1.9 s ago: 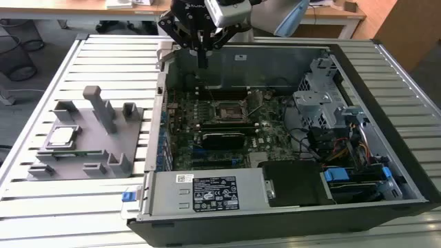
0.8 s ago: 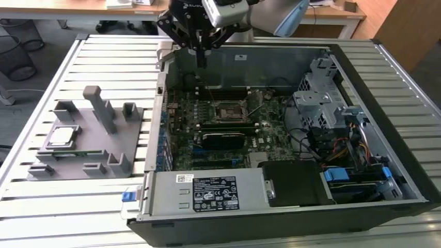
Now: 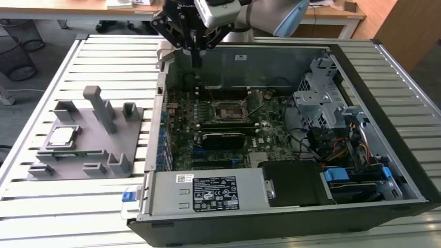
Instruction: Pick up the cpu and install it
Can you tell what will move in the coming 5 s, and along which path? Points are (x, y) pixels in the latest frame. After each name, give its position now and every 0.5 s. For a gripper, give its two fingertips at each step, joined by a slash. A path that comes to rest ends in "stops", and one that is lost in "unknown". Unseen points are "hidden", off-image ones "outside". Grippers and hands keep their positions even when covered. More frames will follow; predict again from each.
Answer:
robot gripper: (195, 67)/(200, 67) (192, 68)/(196, 68) (189, 68)/(194, 68) (186, 68)/(191, 68) (184, 68)/(189, 68) (182, 68)/(187, 68) (180, 68)/(184, 68) (178, 69)/(182, 69) (175, 69)/(180, 69) (173, 70)/(178, 69) (170, 70)/(175, 69)

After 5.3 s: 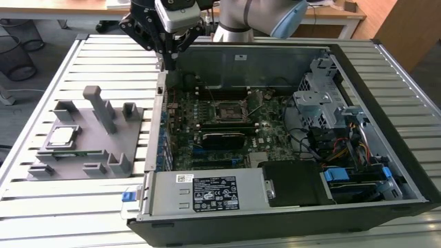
robot gripper: (168, 70)/(173, 70) (165, 71)/(170, 70) (163, 71)/(168, 70) (161, 71)/(166, 71) (159, 72)/(164, 71) (157, 72)/(161, 71) (153, 73)/(158, 72) (148, 73)/(153, 72) (143, 74)/(148, 73) (140, 74)/(145, 73) (138, 75)/(142, 74)

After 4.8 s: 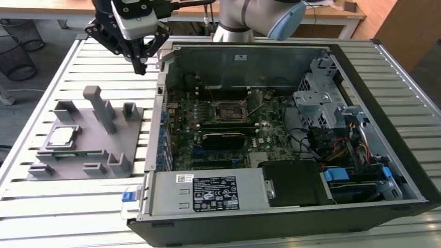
robot gripper: (139, 74)/(143, 74) (136, 75)/(141, 74) (135, 75)/(140, 75) (133, 76)/(138, 75) (132, 76)/(136, 75) (128, 76)/(133, 76) (124, 77)/(129, 76) (121, 77)/(126, 77) (118, 78)/(123, 77) (116, 78)/(120, 78) (110, 79)/(115, 78)

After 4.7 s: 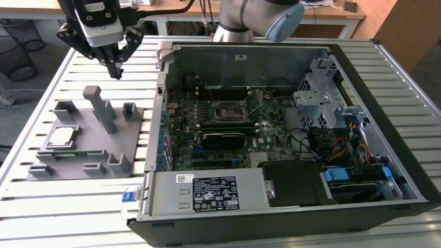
robot gripper: (114, 79)/(119, 78) (108, 79)/(112, 79) (101, 80)/(105, 79) (94, 81)/(99, 80) (87, 82)/(92, 81) (81, 84)/(86, 83) (76, 86)/(80, 85) (70, 88)/(75, 87) (64, 90)/(69, 90) (58, 92)/(63, 91) (53, 93)/(58, 92)

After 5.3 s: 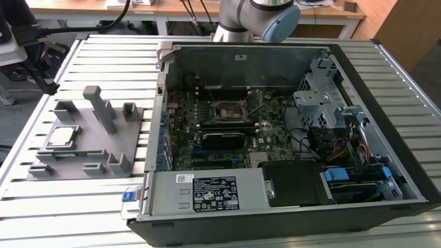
robot gripper: (50, 94)/(54, 93) (43, 95)/(48, 94) (37, 96)/(42, 95) (31, 97)/(36, 95) (25, 97)/(30, 96) (19, 98)/(24, 97) (12, 99)/(18, 98) (7, 99)/(12, 98) (8, 101)/(14, 99) (9, 101)/(14, 99) (10, 103)/(17, 101)

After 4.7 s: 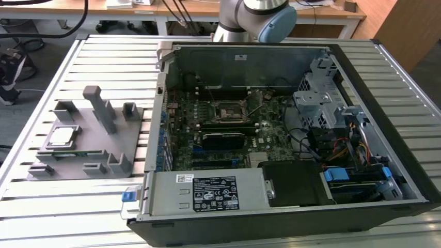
robot gripper: (9, 102)/(14, 100) (11, 103)/(18, 102) (11, 105)/(23, 104) (9, 106)/(30, 105) (8, 107)/(33, 106) (9, 108)/(34, 107) (10, 110)/(35, 108) (12, 111)/(36, 109) (14, 112)/(38, 111) (18, 114)/(41, 113) (18, 114)/(46, 113)

